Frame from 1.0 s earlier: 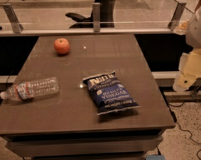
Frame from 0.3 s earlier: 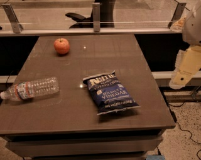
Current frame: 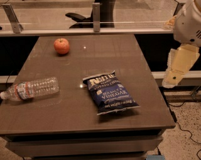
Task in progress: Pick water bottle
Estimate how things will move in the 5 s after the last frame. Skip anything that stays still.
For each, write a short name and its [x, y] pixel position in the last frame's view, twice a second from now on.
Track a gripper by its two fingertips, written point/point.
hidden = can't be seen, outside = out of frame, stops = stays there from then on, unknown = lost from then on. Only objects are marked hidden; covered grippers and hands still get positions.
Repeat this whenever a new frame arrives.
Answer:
robot gripper: [168, 86]/[165, 28] [154, 86]/[148, 29] [139, 86]/[130, 31] [123, 86]/[112, 32] [107, 86]/[98, 33] [104, 86]/[95, 33] [93, 86]/[85, 35] [79, 87]/[72, 37] [63, 91]/[59, 41] [52, 95]/[50, 44] [43, 97]/[42, 48]

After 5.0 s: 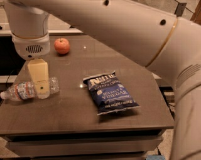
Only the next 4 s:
clear plastic water bottle: [31, 89] [31, 89] [31, 89] [31, 89] [31, 88] [30, 86] [30, 83] [24, 74] [16, 63]
robot gripper: [43, 97]/[42, 48] [41, 98]/[39, 52] [41, 99]/[39, 56] [43, 100]/[39, 61] [44, 96]/[40, 70] [44, 91]/[41, 76] [44, 88]/[41, 72] [41, 79]/[38, 64] [35, 68]/[33, 53]

